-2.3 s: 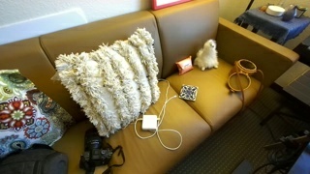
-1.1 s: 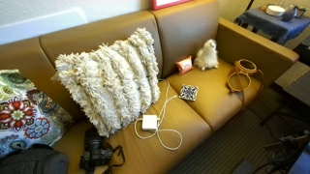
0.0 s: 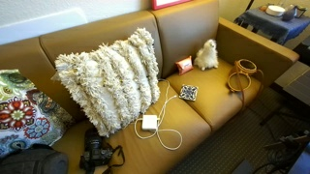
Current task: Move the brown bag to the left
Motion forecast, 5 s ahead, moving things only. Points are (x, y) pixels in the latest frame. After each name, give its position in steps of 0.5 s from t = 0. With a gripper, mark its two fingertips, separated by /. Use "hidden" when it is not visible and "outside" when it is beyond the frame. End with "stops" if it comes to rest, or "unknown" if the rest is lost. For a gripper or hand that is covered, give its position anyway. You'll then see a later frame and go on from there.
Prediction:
gripper: outside outside outside outside outside outside outside outside outside outside/(293, 42) (283, 33)/(262, 35)

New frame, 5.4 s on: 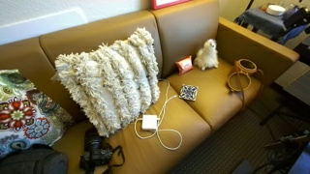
gripper: (307, 30)/(283, 34) outside outside outside/(299, 49) (283, 34)/(263, 37) (277, 24)/(258, 27) (289, 35)/(270, 38) (288, 42)/(270, 45) (288, 42)/(270, 45) (288, 42)/(270, 45) (288, 45)/(270, 49)

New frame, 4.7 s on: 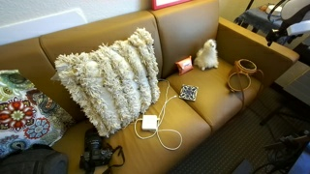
gripper: (288, 42)/(270, 45) (288, 47)/(270, 51) (286, 52)/(270, 56) (258, 75)/(247, 80) (246, 82)/(237, 88) (249, 74)/(238, 80) (248, 73)/(238, 78) (251, 70)/(239, 75) (253, 67)/(241, 71) (251, 63)/(239, 67) (251, 59)/(239, 64)

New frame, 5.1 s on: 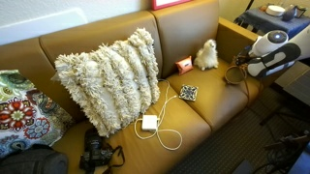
gripper: (251, 59)/(239, 65) (254, 44)/(241, 51) (257, 37)/(245, 45) (257, 39)/(245, 47) (255, 51)/(244, 59) (262, 55)/(251, 62) (256, 55)/(245, 62) (244, 60)/(235, 67) (247, 64)/(238, 71) (249, 65)/(240, 72) (249, 65)/(240, 72)

